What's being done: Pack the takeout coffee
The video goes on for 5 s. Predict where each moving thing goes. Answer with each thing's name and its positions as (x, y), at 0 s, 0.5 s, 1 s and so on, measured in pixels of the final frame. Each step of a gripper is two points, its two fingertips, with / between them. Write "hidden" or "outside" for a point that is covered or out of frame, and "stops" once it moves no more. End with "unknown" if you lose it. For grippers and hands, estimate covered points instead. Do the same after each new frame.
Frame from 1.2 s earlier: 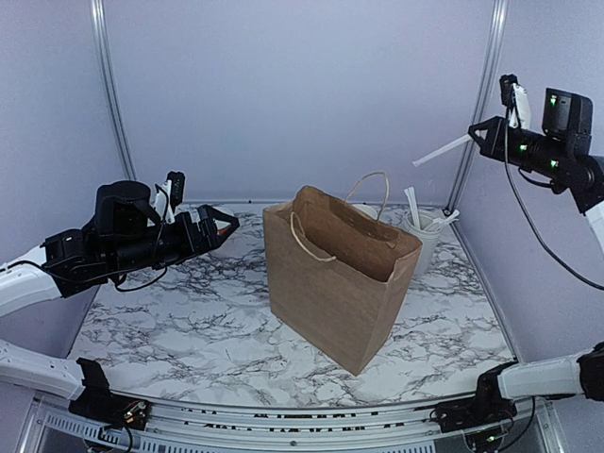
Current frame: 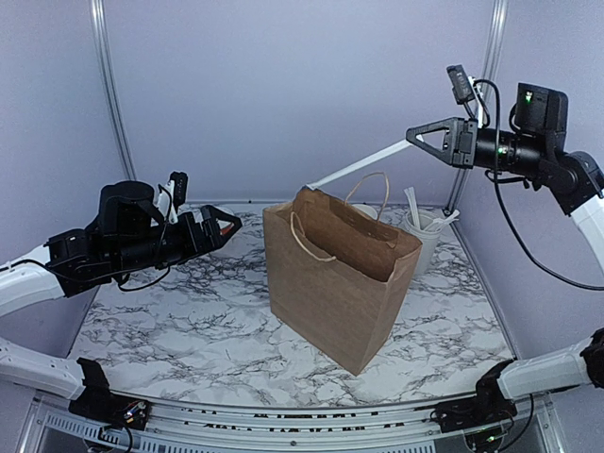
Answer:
white paper-wrapped straw: (364, 162) (360, 210) hidden hidden hidden hidden hidden hidden hidden hidden hidden
robot's left gripper: (209, 237)/(239, 222) (213, 240)/(244, 226) (212, 239)/(243, 224) (201, 233)/(232, 219) (182, 231)/(215, 216) (164, 237)/(199, 227) (145, 248)/(178, 240) (138, 253)/(169, 246) (105, 261)/(137, 252) (100, 265)/(133, 256) (109, 252)/(142, 245)
robot's right gripper: (407, 135)/(407, 135) (392, 166)/(394, 165) (384, 168)/(402, 163) (424, 171)/(458, 173) (434, 216)/(468, 221) (431, 253)/(463, 257) (451, 262)/(484, 269) (446, 260)/(479, 263) (448, 249)/(482, 254) stops

